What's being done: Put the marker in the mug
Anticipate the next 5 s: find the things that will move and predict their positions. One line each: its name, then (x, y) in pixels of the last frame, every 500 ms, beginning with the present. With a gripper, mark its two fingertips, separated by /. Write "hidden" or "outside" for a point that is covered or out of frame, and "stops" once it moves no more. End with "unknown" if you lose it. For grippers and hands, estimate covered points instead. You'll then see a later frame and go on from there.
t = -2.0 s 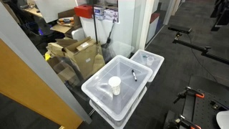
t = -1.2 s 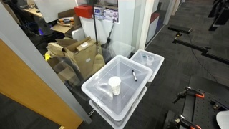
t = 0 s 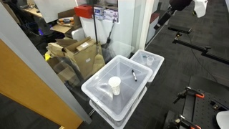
gripper: (160, 21)/(155, 28) (153, 31)/(148, 37) (153, 31)/(149, 37) (152, 34)/(146, 38) (151, 42)/(144, 44) (148, 45)/(141, 46) (145, 50)/(137, 51) (142, 53)/(134, 55) (141, 58)/(133, 60) (139, 61)/(131, 63) (139, 62)/(131, 64)

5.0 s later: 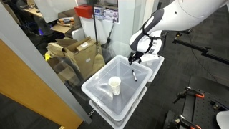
gripper: (139, 62)/(131, 64) (139, 63)/(131, 65) (140, 66)/(132, 67) (138, 67)/(129, 69) (136, 69)/(128, 70) (137, 71)/(129, 71) (137, 72)/(129, 72) (137, 73)/(130, 73) (135, 73)/(131, 74) (134, 73)/(132, 73) (133, 72)/(131, 73)

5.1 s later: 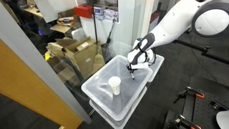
black and white marker: (132, 74) (131, 70) (129, 67) (128, 65) hidden hidden hidden hidden hidden hidden hidden
gripper: (133, 72)/(131, 72) (130, 68)/(129, 69) (130, 64)/(128, 65) (129, 61)/(128, 62) (128, 58)/(126, 59) (126, 57)/(124, 58) (125, 56)/(123, 56) (122, 58)/(120, 59) (119, 61)/(117, 62) (116, 62)/(114, 63) (113, 62)/(111, 63)

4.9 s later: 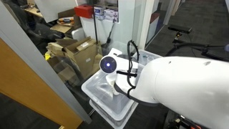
gripper: (113, 62)/(111, 63) (111, 63)/(109, 64) (109, 67)/(107, 67) (111, 70)/(109, 71) (114, 73)/(112, 74) (116, 72)/(113, 73) (119, 69)/(111, 72) (121, 66)/(109, 69) (123, 62)/(111, 65) (125, 59)/(113, 60) (128, 55)/(116, 56)

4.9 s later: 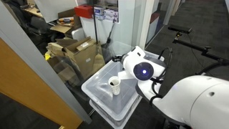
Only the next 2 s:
gripper: (127, 56)/(115, 57) (130, 53)/(118, 53) (129, 52)/(117, 52) (127, 50)/(115, 50) (127, 50)/(115, 50)

